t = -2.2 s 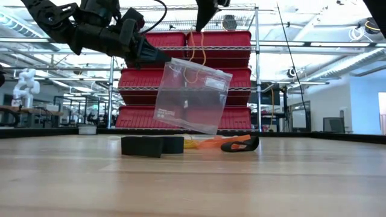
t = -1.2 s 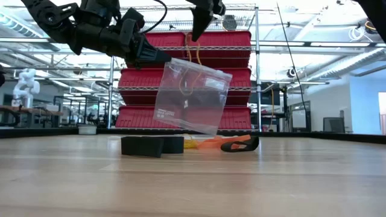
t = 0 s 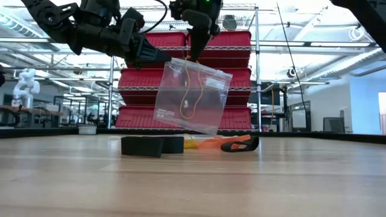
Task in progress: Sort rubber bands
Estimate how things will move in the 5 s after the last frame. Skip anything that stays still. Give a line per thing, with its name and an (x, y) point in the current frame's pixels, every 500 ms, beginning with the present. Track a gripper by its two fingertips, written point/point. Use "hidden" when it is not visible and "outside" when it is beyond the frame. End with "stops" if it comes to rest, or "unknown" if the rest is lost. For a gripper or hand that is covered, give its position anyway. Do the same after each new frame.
yellow rubber band: (192, 88) (189, 92) (195, 112) (200, 124) stops
yellow rubber band: (188, 143) (188, 143) (188, 143) (188, 143) (188, 143) (188, 143) (187, 139) (182, 114) (180, 71) (186, 40) (189, 35)
robot's right gripper: (193, 60)/(193, 60) (192, 63)/(192, 63) (190, 62)/(192, 63) (216, 48)/(216, 48) (217, 69)/(217, 69) (191, 111)/(193, 113) (186, 136)/(188, 136) (178, 82)/(178, 82) (177, 35)/(177, 35) (183, 5)/(183, 5) (185, 3)/(185, 3)

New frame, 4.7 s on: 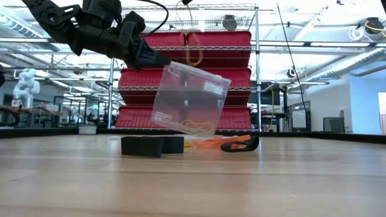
yellow rubber band: (198, 127) (200, 126) (202, 124) (203, 122) stops
yellow rubber band: (189, 36) (189, 34) (190, 33) (192, 30) (191, 30) (192, 30) (195, 31) stops
robot's left gripper: (170, 63)/(170, 63) (171, 58)/(171, 58) (171, 58)/(171, 58) (171, 56)/(171, 56) stops
robot's right gripper: (184, 3)/(184, 3) (187, 4)/(187, 4) (191, 2)/(191, 2) outside outside (195, 1)/(195, 1) (196, 4)/(196, 4) (196, 5)/(196, 5) (197, 8)/(197, 8) (195, 4)/(195, 4) (194, 3)/(194, 3)

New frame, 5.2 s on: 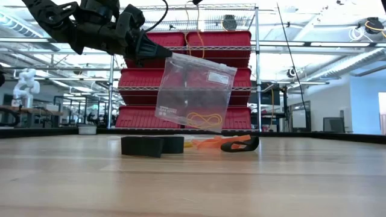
yellow rubber band: (194, 32) (192, 28) (190, 26) (192, 28) (195, 31) (200, 41) (197, 59) (197, 58) (199, 65) (199, 78) (199, 87)
robot's right gripper: (194, 2)/(194, 2) outside outside outside outside (207, 12)/(207, 12) (202, 43)/(202, 43) (198, 34)/(198, 34) (200, 32)/(200, 32) (202, 49)/(202, 49) (198, 54)/(198, 54)

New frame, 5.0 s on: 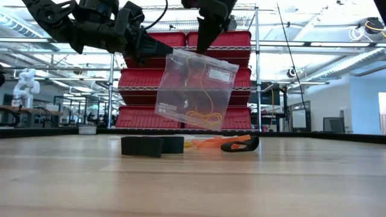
clear zip bag: (197, 90) (198, 89) (191, 99) stops
yellow rubber band: (204, 119) (206, 118) (198, 127) stops
yellow rubber band: (199, 87) (184, 105) (179, 113) stops
yellow rubber band: (184, 145) (184, 145) (184, 145) (184, 145) (184, 145) (171, 139) (164, 121) (177, 82) (189, 44) (193, 56) (196, 69)
robot's left gripper: (173, 51)/(173, 51) (172, 52)/(172, 52) (170, 62)/(170, 62) (169, 64)/(169, 64) (169, 64)/(169, 64) (169, 64)/(169, 64) (170, 64)/(170, 64) (170, 65)/(170, 65) (170, 62)/(170, 62) stops
robot's right gripper: (198, 54)/(198, 54) (190, 27)/(191, 31) (190, 98)/(191, 101) (183, 128)/(184, 130) (181, 147)/(186, 146) (182, 155)/(183, 154) (165, 111)/(165, 111) (174, 40)/(174, 40) (188, 29)/(188, 29) (189, 31)/(189, 31) (194, 55)/(194, 55)

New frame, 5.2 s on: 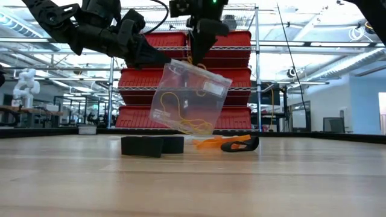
clear zip bag: (191, 98) (187, 97) (190, 97) (194, 97) (191, 99) (173, 96) (164, 107) (172, 126) (173, 133) (172, 130) (173, 116)
yellow rubber band: (196, 127) (190, 127) (191, 127) (201, 125) (199, 127) (180, 124) (173, 129) (182, 137) (184, 139) (186, 134) (190, 121)
yellow rubber band: (177, 112) (173, 112) (174, 112) (177, 114) (174, 120) (156, 115) (154, 123) (162, 136) (164, 138) (166, 136) (169, 128)
yellow rubber band: (197, 74) (196, 79) (194, 85) (196, 100) (192, 119) (174, 117) (169, 124) (176, 136) (179, 138) (180, 134) (185, 121)
robot's left gripper: (171, 61)/(171, 61) (171, 60)/(171, 60) (171, 60)/(171, 60) (171, 60)/(171, 60) (170, 63)/(170, 63) (157, 60)/(157, 60) (146, 74)/(146, 74) (169, 73)/(168, 71) (174, 75)/(173, 69) (171, 83)/(170, 77) (174, 73)/(172, 69)
robot's right gripper: (195, 63)/(195, 63) (190, 66)/(190, 66) (188, 68)/(188, 68) (186, 55)/(186, 55) (196, 46)/(195, 49) (201, 84)/(200, 85) (214, 100)/(214, 100) (207, 95)/(209, 99) (223, 120)/(233, 129) (208, 137)/(215, 143) (201, 102)/(201, 102)

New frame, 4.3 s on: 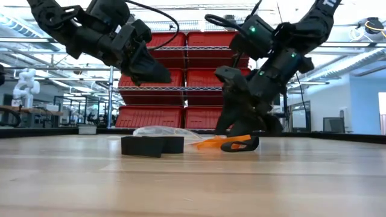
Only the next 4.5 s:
clear zip bag: (172, 135) (172, 122) (173, 108) (174, 102) (174, 103) (187, 80) (194, 61) (195, 50) (196, 41) (195, 34)
yellow rubber band: (184, 139) (188, 126) (192, 113) (197, 112) (197, 115) (206, 87) (210, 63) (210, 48) (208, 40) (206, 35)
yellow rubber band: (164, 139) (168, 131) (172, 123) (173, 123) (167, 123) (185, 97) (195, 77) (196, 64) (197, 55) (198, 49)
yellow rubber band: (179, 139) (183, 126) (188, 113) (191, 111) (187, 113) (199, 87) (205, 65) (205, 51) (204, 43) (203, 39)
robot's left gripper: (171, 83)/(170, 77) (171, 82)/(170, 78) (178, 65)/(175, 62) (181, 79)/(178, 74) (183, 88)/(182, 87) (194, 60)/(194, 60) (198, 33)/(198, 33) (199, 22)/(199, 22) (199, 15)/(199, 15) (198, 10)/(198, 10)
robot's right gripper: (215, 136)/(225, 145) (205, 125)/(206, 125) (200, 78)/(200, 78) (192, 65)/(192, 65) (201, 55)/(201, 56) (214, 63)/(216, 66) (199, 35)/(205, 42) (194, 24)/(198, 32) (192, 23)/(195, 30) (192, 24)/(193, 27)

